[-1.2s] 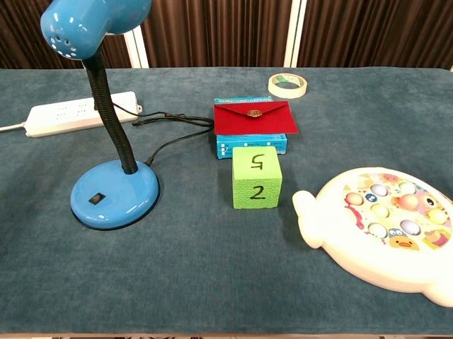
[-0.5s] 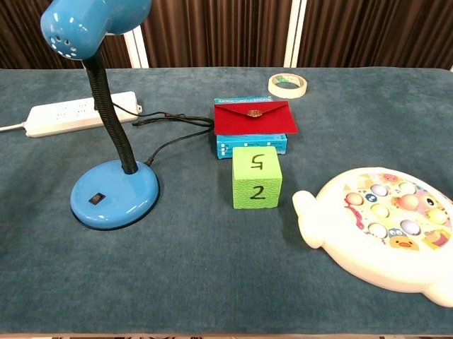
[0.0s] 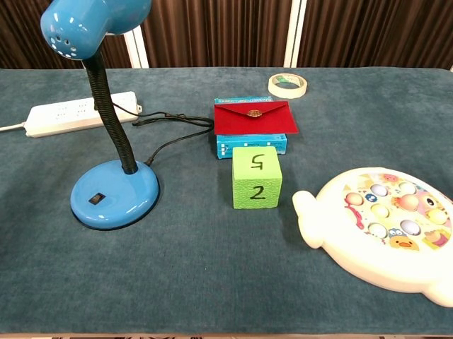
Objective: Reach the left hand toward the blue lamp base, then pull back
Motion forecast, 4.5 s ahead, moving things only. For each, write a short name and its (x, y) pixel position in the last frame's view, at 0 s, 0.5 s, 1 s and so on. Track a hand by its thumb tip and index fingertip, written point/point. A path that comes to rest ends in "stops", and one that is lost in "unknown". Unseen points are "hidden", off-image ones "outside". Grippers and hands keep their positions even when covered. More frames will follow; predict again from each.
left robot hand: outside outside (7, 228)/(53, 166) (37, 243)/(87, 184) (49, 246)/(98, 189) (53, 252)/(104, 196) (52, 252)/(102, 194) (46, 239)/(93, 182) outside outside

